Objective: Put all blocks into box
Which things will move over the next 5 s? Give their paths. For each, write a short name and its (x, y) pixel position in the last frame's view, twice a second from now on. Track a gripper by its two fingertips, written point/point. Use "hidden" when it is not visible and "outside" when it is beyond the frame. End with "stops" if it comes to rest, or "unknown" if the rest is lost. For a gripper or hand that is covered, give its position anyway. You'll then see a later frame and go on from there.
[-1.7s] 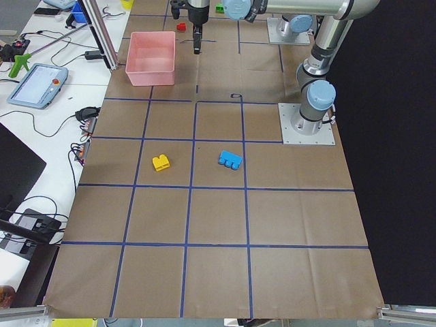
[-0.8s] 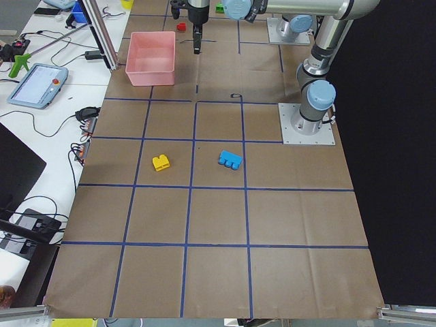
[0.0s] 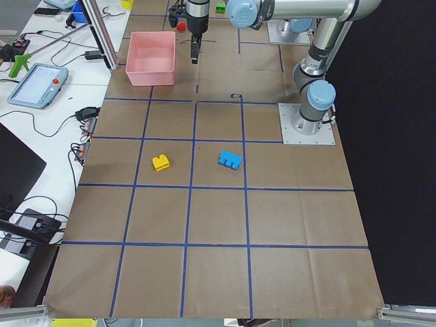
robot's left gripper: (195, 64)/(197, 49) (205, 103)/(209, 86) (226, 123)/(235, 106) (234, 139)/(245, 123) (230, 150)/(240, 136) (222, 164)/(232, 149) (221, 164)/(229, 149) (220, 167)/(228, 153) (222, 166)/(230, 152) (221, 166)/(229, 152) (223, 164)/(226, 158)
robot's right gripper: outside outside outside outside outside (219, 3)/outside (219, 7)/(220, 0) (220, 9)/(221, 3) (221, 10)/(221, 4) (222, 10)/(222, 5) (219, 1)/outside

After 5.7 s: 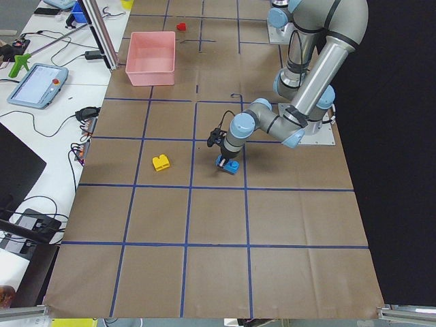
blue toy block: (228, 164) (213, 153) (194, 126) (175, 99) (162, 80) (155, 69) (150, 61) (146, 56) hidden hidden hidden
robot's left gripper: (221, 167)/(224, 161) (206, 156)/(210, 150) (189, 126)/(192, 119) (167, 104)/(168, 97) (155, 84)/(155, 78) (152, 76)/(151, 70) (146, 67)/(145, 62) (143, 63)/(142, 58) (144, 64)/(143, 59) (144, 63)/(140, 51) (141, 61)/(137, 48)
robot's right gripper: outside outside outside (167, 8)/(169, 9) (157, 29)/(160, 29) (157, 29)/(160, 29) (162, 12)/(164, 9) outside (183, 8)/outside (184, 15)/(184, 6) (185, 22)/(185, 14)

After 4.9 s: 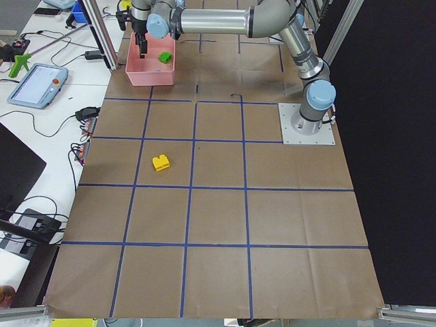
red toy block: hidden (181, 27) (181, 27) (181, 26) (180, 26) (173, 20) (163, 12) (152, 3) (146, 24) (145, 49) (146, 68)
robot's left gripper: (142, 59)/(138, 46) (136, 77)/(136, 64) (134, 113)/(139, 98) (144, 145)/(145, 127) (155, 152)/(151, 134) (164, 159)/(157, 143) (167, 165)/(160, 150) (166, 167)/(158, 152) (164, 170)/(157, 155) (164, 171)/(156, 157) (163, 170)/(157, 158)
robot's right gripper: (184, 20)/(184, 12) (184, 25)/(185, 17) (186, 29)/(186, 21) (188, 31)/(188, 23) (186, 30)/(187, 25) (182, 26)/(183, 23) (171, 9)/(171, 6) (158, 6)/(160, 4) (151, 29)/(153, 28) (149, 40)/(152, 39) (148, 36)/(154, 34)

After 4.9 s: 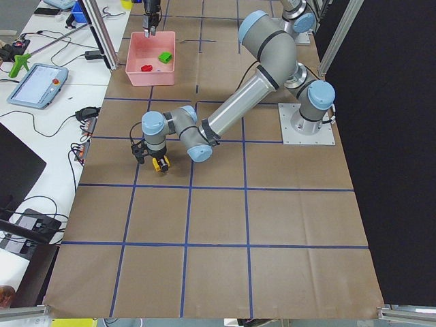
yellow toy block: (161, 163) (158, 159) (153, 142) (146, 98) (151, 62) (154, 52) (156, 56) (159, 59) (163, 62) stops
robot's left gripper: (163, 170)/(157, 158) (162, 168)/(157, 158) (154, 156)/(151, 145) (145, 104)/(145, 92) (151, 61)/(150, 51) (156, 57)/(155, 48) (154, 62)/(153, 51) (155, 52)/(155, 40) (175, 53)/(178, 40) (200, 57)/(204, 43) (201, 56)/(205, 42)
robot's right gripper: (148, 38)/(154, 36) (159, 26)/(163, 23) (179, 4)/outside outside outside outside stops

